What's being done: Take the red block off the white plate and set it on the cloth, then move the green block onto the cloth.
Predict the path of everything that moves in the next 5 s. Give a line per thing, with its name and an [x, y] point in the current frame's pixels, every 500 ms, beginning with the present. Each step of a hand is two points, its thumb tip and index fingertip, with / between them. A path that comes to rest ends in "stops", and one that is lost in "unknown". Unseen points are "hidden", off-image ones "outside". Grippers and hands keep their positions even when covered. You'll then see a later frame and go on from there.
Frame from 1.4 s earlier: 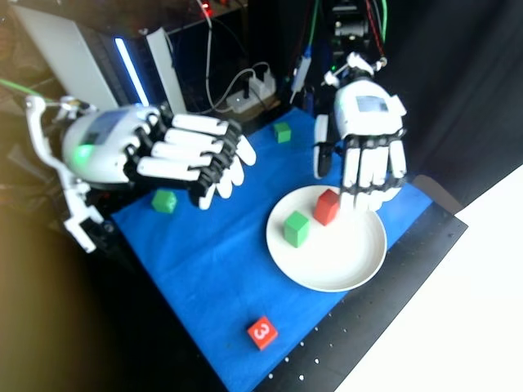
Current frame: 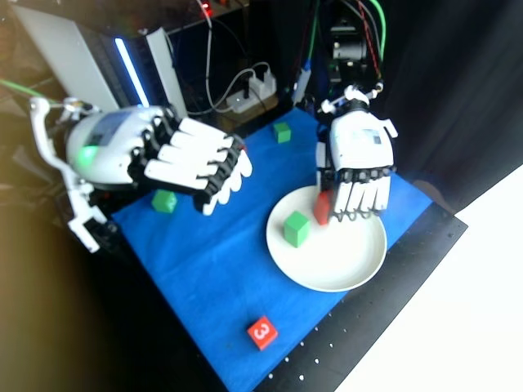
red rectangular block: [324, 207] [327, 201] [319, 160] [299, 137] [289, 143] [286, 154] [283, 165] [280, 174] stops
left robot hand: [206, 158]/[248, 174] [206, 158]/[247, 175] [205, 158]/[245, 176] [205, 159]/[243, 177] [209, 160]/[247, 179] [227, 165]/[267, 182] [245, 171]/[287, 186] [265, 179]/[307, 192] [293, 202]/[329, 212] [303, 214]/[328, 227] [299, 219]/[321, 230]
right robot hand: [321, 193]/[336, 220] [327, 185]/[331, 213] [318, 145]/[322, 167] [301, 122]/[301, 144] [293, 124]/[296, 146] [301, 118]/[321, 139] [309, 111]/[347, 132] [316, 106]/[367, 127] [319, 107]/[368, 128] [323, 110]/[369, 128] [326, 111]/[370, 128]

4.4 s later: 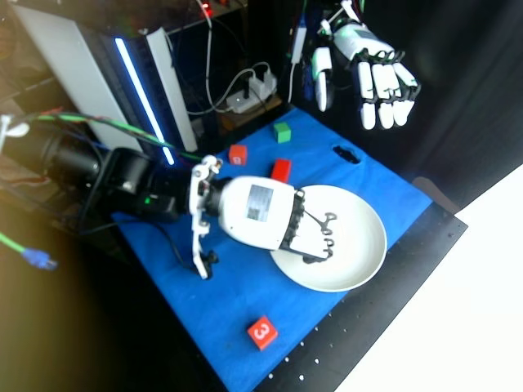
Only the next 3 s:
green rectangular block: hidden hidden hidden hidden hidden [208, 198] [209, 222]
left robot hand: [303, 212]/[329, 225] [301, 220]/[323, 231] [294, 213]/[316, 224] [279, 199]/[303, 209] [230, 181]/[253, 197] [209, 184]/[229, 199] [214, 164]/[251, 174]

